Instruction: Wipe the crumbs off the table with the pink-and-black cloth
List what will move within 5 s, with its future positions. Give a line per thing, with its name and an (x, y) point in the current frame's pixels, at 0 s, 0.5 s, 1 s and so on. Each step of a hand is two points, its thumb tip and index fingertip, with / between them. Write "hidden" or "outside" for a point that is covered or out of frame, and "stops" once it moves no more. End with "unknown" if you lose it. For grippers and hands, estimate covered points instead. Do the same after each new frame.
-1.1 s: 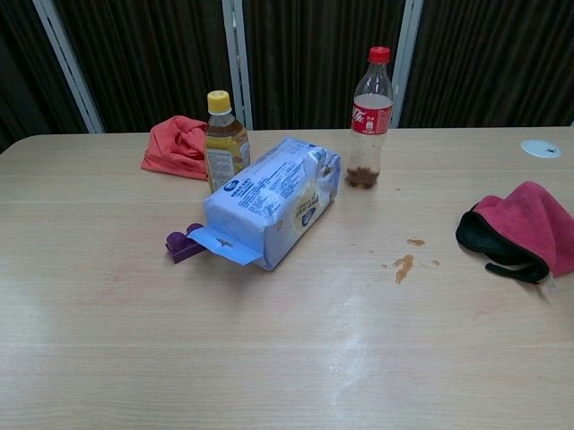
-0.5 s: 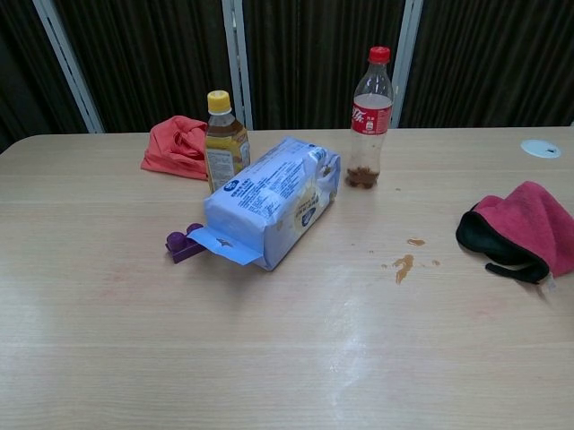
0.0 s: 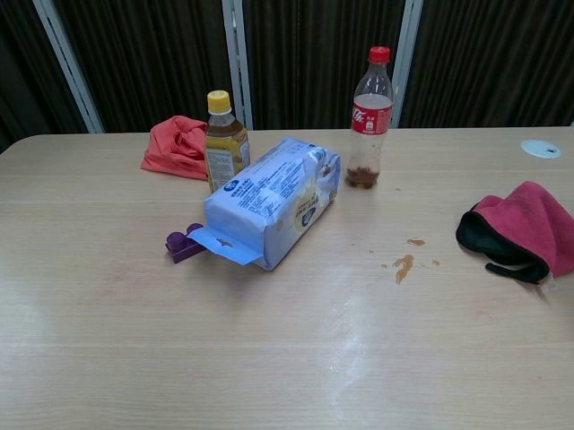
pink-and-black cloth: (521, 233) (521, 233) (521, 233) (520, 234) (518, 235) (496, 239) (441, 245) (422, 262) (467, 241) (485, 228) (418, 241)
right robot hand: outside outside (559, 257)/(521, 166) (546, 261)/(512, 187) (529, 240)/(510, 207) (501, 232)/(490, 209) (446, 238)/(435, 213) (427, 257)/(417, 232) (473, 236)/(464, 212) (488, 221)/(480, 197) (420, 234)/(412, 210)

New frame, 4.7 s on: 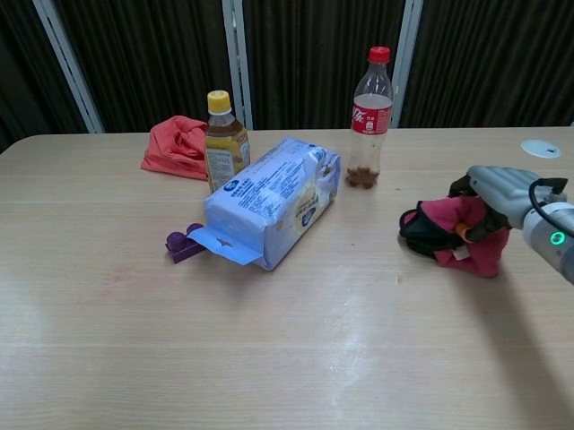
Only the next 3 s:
pink-and-black cloth: (457, 234) (393, 245) (405, 242) (457, 229) (514, 198) (528, 231) (528, 241)
right robot hand: (458, 228)/(450, 203) (394, 238)/(387, 214) (413, 235)/(404, 211) (466, 220)/(457, 197) (530, 187)/(522, 162) (568, 195)/(546, 135) outside

